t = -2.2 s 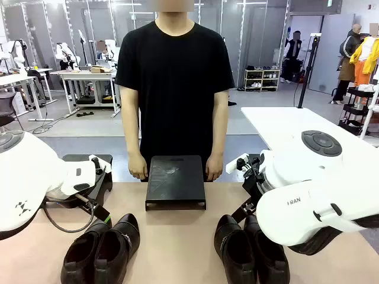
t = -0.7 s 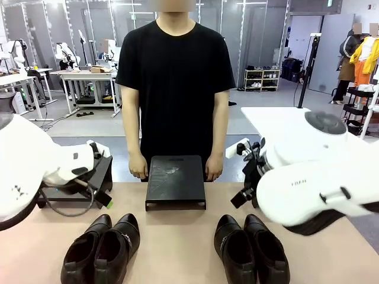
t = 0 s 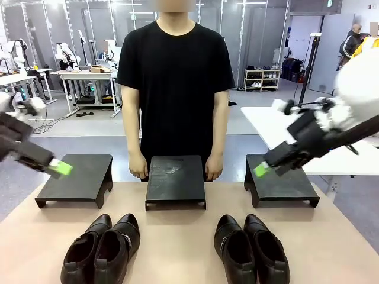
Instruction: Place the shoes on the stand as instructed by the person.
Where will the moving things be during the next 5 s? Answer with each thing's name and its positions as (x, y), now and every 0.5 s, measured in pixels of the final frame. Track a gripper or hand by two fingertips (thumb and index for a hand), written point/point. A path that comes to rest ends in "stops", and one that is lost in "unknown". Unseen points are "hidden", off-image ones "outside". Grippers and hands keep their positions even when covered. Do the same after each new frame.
hand on the left: (147, 175)/(144, 178) (147, 175)/(144, 178) (149, 175)/(146, 178) (158, 172)/(155, 176) (164, 171)/(161, 176) (156, 176)/(152, 181) (148, 181)/(144, 185) (142, 182)/(138, 187) (148, 182)/(144, 187) (155, 179)/(151, 184) (162, 176)/(158, 181)
hand on the right: (207, 173)/(208, 180) (207, 173)/(208, 180) (209, 172)/(210, 178) (214, 167)/(215, 172) (221, 157)/(221, 162) (236, 131)/(238, 134) (246, 114)/(252, 118) (240, 131)/(253, 142) (239, 131)/(251, 141) (241, 131)/(253, 141) (244, 131)/(255, 141)
robot's left gripper: (69, 173)/(63, 176) outside outside outside stops
robot's right gripper: (276, 175)/(258, 174) (347, 187)/(344, 169) outside outside outside outside outside outside outside outside/(365, 183) (321, 213)/(293, 200)

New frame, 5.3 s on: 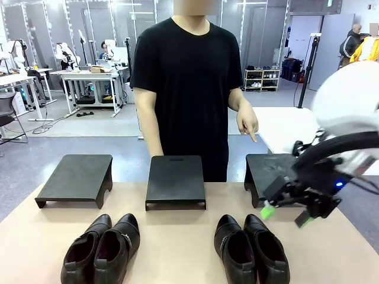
pair of black leather shoes: (252, 251) (252, 251) (252, 251) (252, 251) (252, 251) (252, 251) (253, 251) (259, 241) (268, 225) (273, 217) (277, 209)
robot's right gripper: (295, 227)/(263, 218) (273, 245)/(240, 238) (277, 252)/(245, 246) (268, 263)/(242, 260) (257, 267)/(251, 267) (254, 265)/(248, 265) (254, 265)/(250, 265) (264, 245)/(259, 245) (268, 231)/(264, 231) (270, 236)/(266, 236) (282, 212)/(278, 212)

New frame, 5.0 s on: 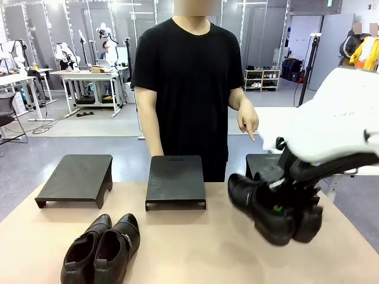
pair of black leather shoes: (277, 209) (281, 186) (284, 164) (282, 160) (278, 165) (274, 168) stops
hand on the right: (245, 130)/(254, 141) (244, 129)/(253, 139) (244, 127)/(252, 138) (243, 126)/(252, 136) (241, 126)/(250, 137) (242, 127)/(251, 137) (244, 127)/(253, 137) (242, 131)/(249, 140) (239, 135)/(244, 143) (236, 140)/(239, 147) (232, 164)/(233, 168)
robot's right gripper: (282, 212)/(278, 212) (302, 169)/(298, 169) (291, 161)/(288, 161) (286, 164)/(282, 164) (281, 169)/(278, 168) (277, 173)/(274, 173) (287, 173)/(267, 171) (290, 170)/(269, 168) (295, 170)/(271, 167) stops

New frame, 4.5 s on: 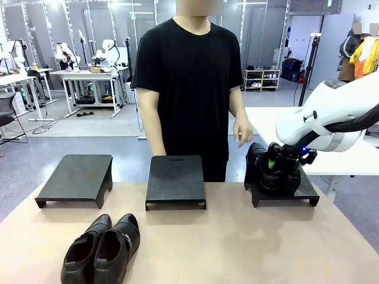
hand on the left: (168, 173)/(164, 178) (168, 173)/(164, 178) (165, 174)/(161, 179) (154, 177)/(149, 181) (151, 178)/(147, 182) (150, 177)/(146, 181) (156, 157)/(152, 160) (159, 140)/(156, 145) (151, 141)/(154, 148) (144, 141)/(153, 152) (146, 142)/(153, 153)
hand on the right: (236, 140)/(239, 147) (232, 164)/(233, 168) (231, 165)/(232, 169) (226, 168)/(227, 172) (220, 170)/(220, 175) (217, 170)/(218, 174) (210, 173)/(213, 177) (206, 175)/(209, 179) stops
robot's right gripper: (295, 170)/(271, 166) (295, 170)/(271, 166) (295, 170)/(271, 166) (300, 157)/(275, 151) (331, 160)/(307, 145) outside/(372, 171) outside outside stops

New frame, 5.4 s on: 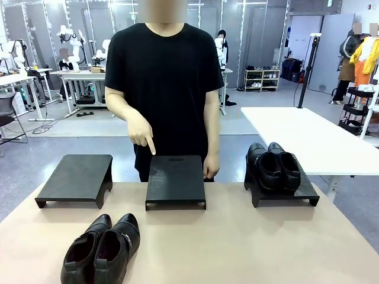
hand on the left: (147, 143)/(154, 154) (154, 140)/(160, 152) (159, 139)/(163, 151) (162, 137)/(163, 149) (166, 136)/(163, 147) (156, 136)/(154, 147) (155, 134)/(154, 145) (155, 135)/(154, 146) (157, 136)/(155, 147) (159, 138)/(157, 149) (161, 139)/(159, 150)
hand on the right: (204, 175)/(208, 178) (217, 173)/(220, 176) (223, 173)/(226, 176) (225, 173)/(229, 176) (228, 173)/(231, 176) (211, 175)/(214, 178) (208, 174)/(211, 177) (208, 174)/(212, 177) (209, 175)/(212, 177) (211, 175)/(214, 177) (212, 175)/(216, 178)
robot's left gripper: outside (4, 174)/outside (58, 204)/(38, 209) (80, 204)/(54, 209) (91, 208)/(63, 211) (100, 221)/(72, 224) (108, 236)/(80, 240) (115, 248)/(85, 253) (108, 260)/(93, 262) (106, 259)/(94, 260) (99, 258)/(96, 258)

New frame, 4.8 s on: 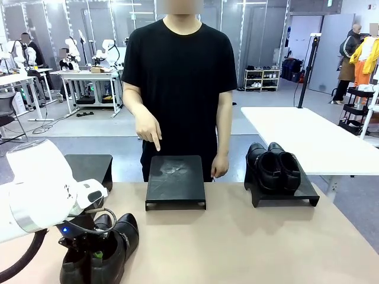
pair of black leather shoes: (99, 251) (90, 245) (73, 228) (73, 230) (81, 224) (120, 188) (153, 165) (166, 160) (170, 159) (171, 163) (172, 166)
robot's left gripper: (101, 258)/(97, 258) (98, 252)/(95, 252) (75, 229)/(72, 229) (73, 233)/(70, 234) (77, 230)/(74, 230) (121, 187)/(118, 187) (154, 166)/(151, 166) (169, 163)/(166, 162) (171, 161)/(169, 161) (173, 166)/(171, 166) (173, 172)/(170, 171)

